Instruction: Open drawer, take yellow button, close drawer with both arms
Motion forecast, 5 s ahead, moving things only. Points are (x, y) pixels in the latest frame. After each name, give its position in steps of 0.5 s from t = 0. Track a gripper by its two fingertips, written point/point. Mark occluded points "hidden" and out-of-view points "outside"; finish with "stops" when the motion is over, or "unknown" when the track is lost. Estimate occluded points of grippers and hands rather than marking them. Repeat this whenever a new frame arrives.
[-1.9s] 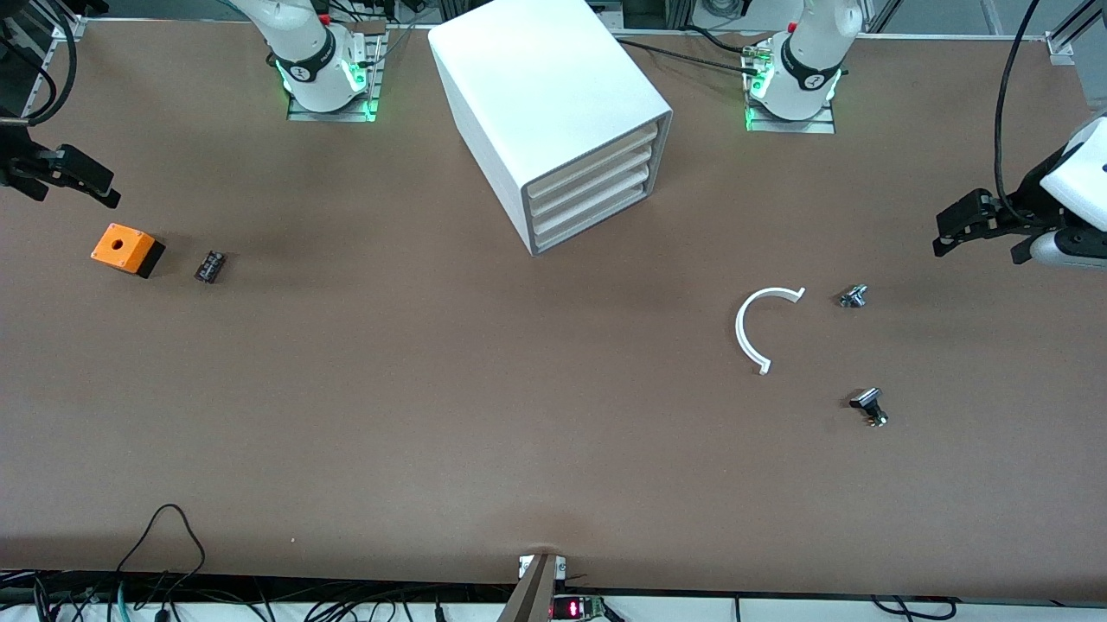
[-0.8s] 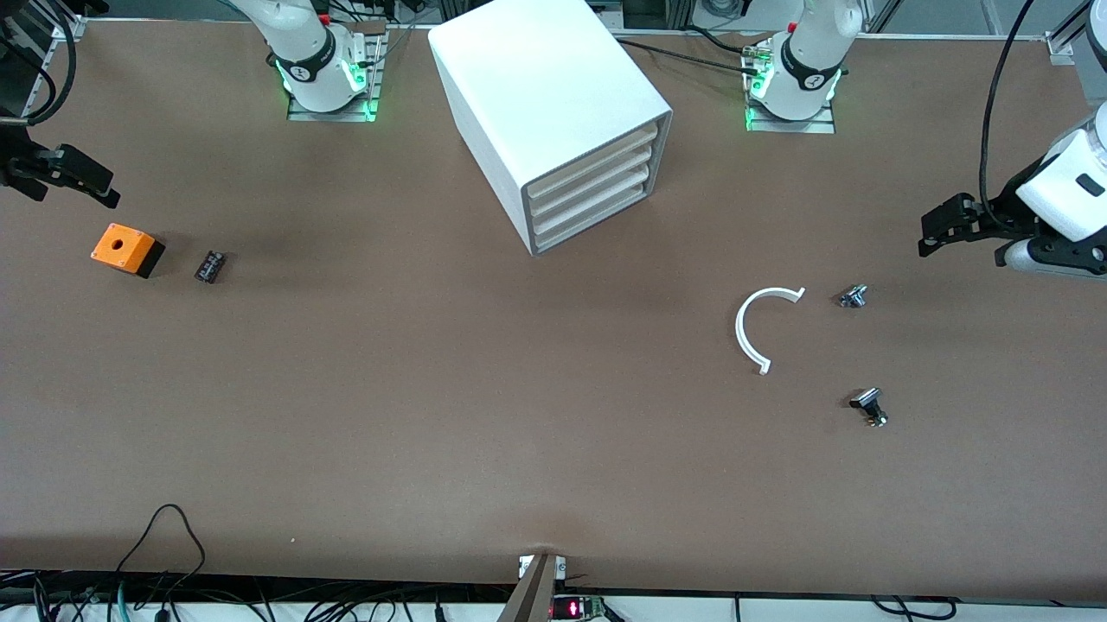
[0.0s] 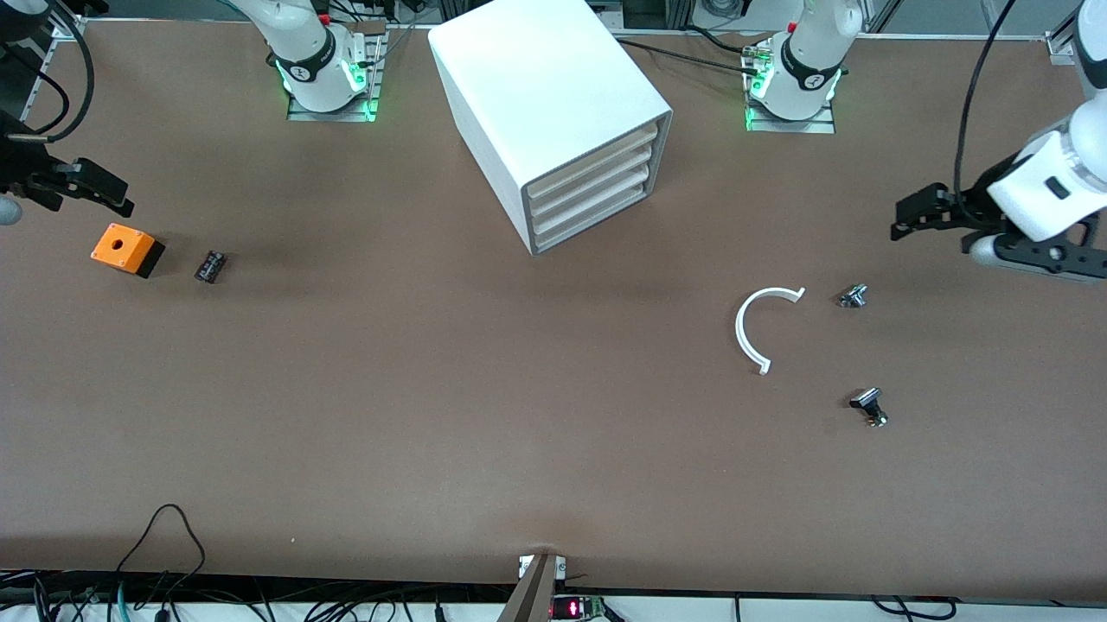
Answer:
white drawer: (569, 109) (569, 109) (569, 109) (569, 109) (569, 109) (569, 109) (608, 169) (629, 201) stops
robot's left gripper: (896, 235)/(961, 247) (801, 210)/(851, 229) (708, 199)/(736, 210) (638, 184)/(664, 192) (606, 149)/(631, 157) (607, 147)/(618, 151) (647, 204)/(658, 208) (678, 242)/(690, 247) (721, 278)/(756, 292) (826, 287)/(869, 304) (923, 250)/(988, 263)
robot's right gripper: (61, 205)/(127, 211) (102, 228)/(163, 232) (111, 229)/(171, 231) (118, 229)/(179, 231) (122, 231)/(184, 231) (144, 236)/(206, 233) (165, 256)/(228, 250) (189, 277)/(253, 268) (307, 302)/(370, 279) (496, 299)/(547, 258) (581, 285)/(598, 233)

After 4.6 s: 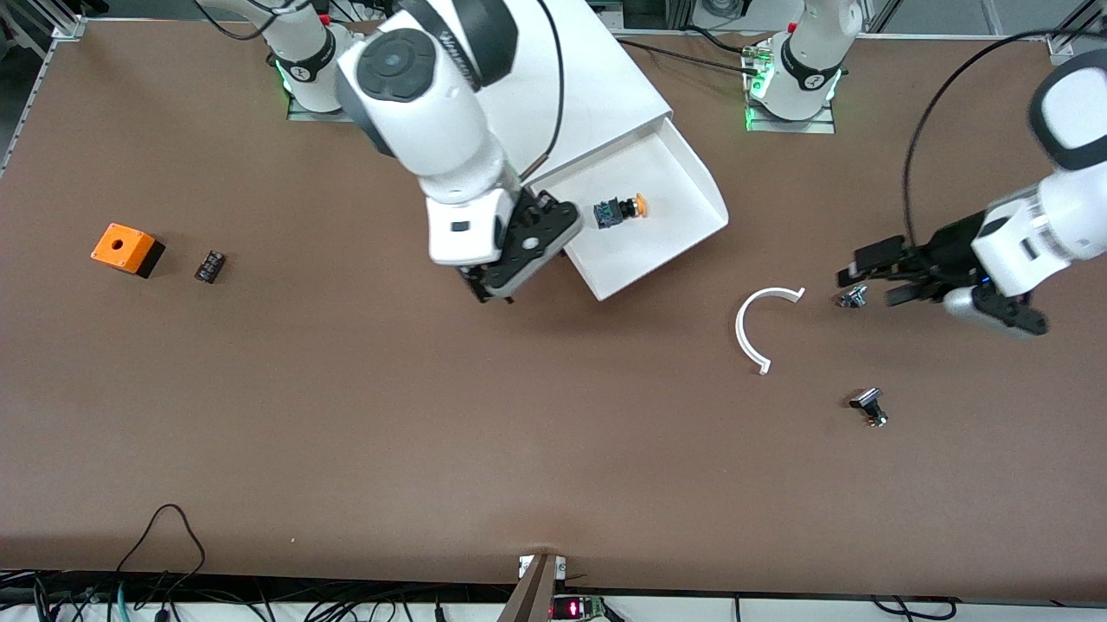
white drawer: (630, 202) (630, 202) (630, 202) (630, 202) (630, 202) (630, 202) (630, 202) (630, 202) (630, 202) (629, 201) (588, 141)
yellow button with dark body: (619, 211) (619, 211) (619, 211) (619, 211) (619, 211) (620, 214) (617, 220) (538, 254) (352, 335) (275, 340) (282, 326)
robot's left gripper: (843, 280)/(889, 298) (926, 251)/(992, 264) (933, 259)/(1002, 270) (933, 259)/(1002, 270) (934, 259)/(1002, 270) (935, 259)/(1003, 270) (935, 260)/(1003, 271) (869, 283)/(933, 285) (745, 317)/(796, 306) (660, 300)/(701, 281) (609, 248)/(649, 228)
robot's right gripper: (509, 299)/(557, 257) (585, 279)/(600, 227) (595, 250)/(602, 200) (601, 245)/(603, 196) (604, 243)/(605, 196) (604, 235)/(604, 211) (604, 238)/(603, 217) (515, 275)/(525, 252) (303, 345)/(325, 327) (255, 332)/(279, 328) (271, 317)/(291, 315)

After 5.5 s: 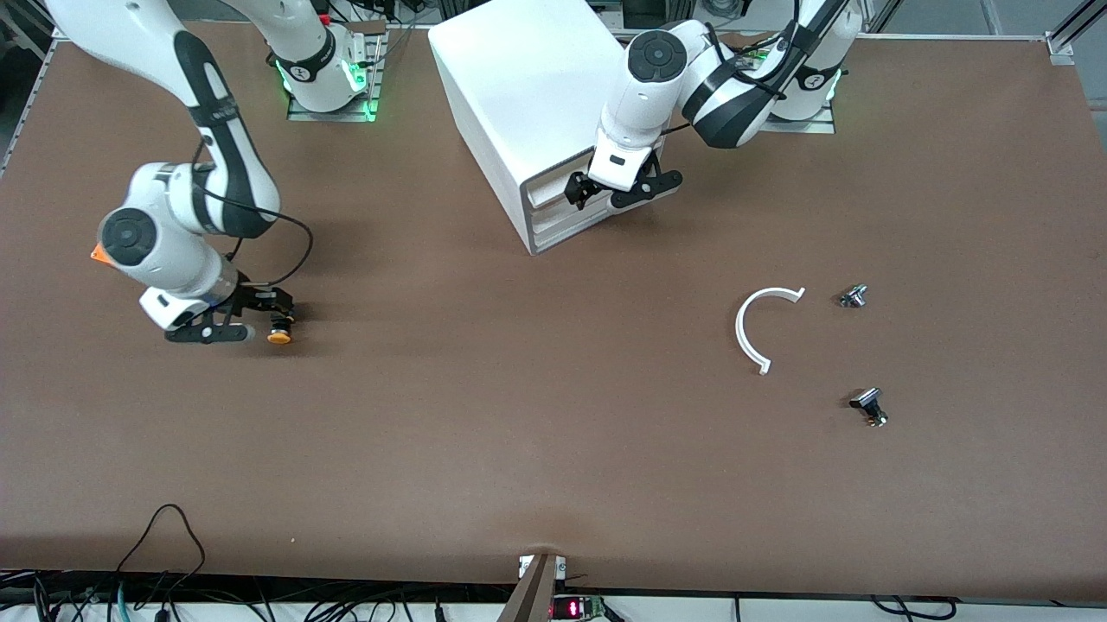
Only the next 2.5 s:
robot's left gripper: (580, 205)/(621, 189) (590, 215)/(632, 199) (719, 304)/(768, 295) (845, 265)/(908, 257) (890, 241)/(957, 234) (888, 237)/(955, 232)
robot's right gripper: (238, 312)/(281, 312) (182, 311)/(238, 311) (161, 296)/(222, 302) (14, 267)/(79, 283) outside/(67, 243) (67, 243)/(130, 248)

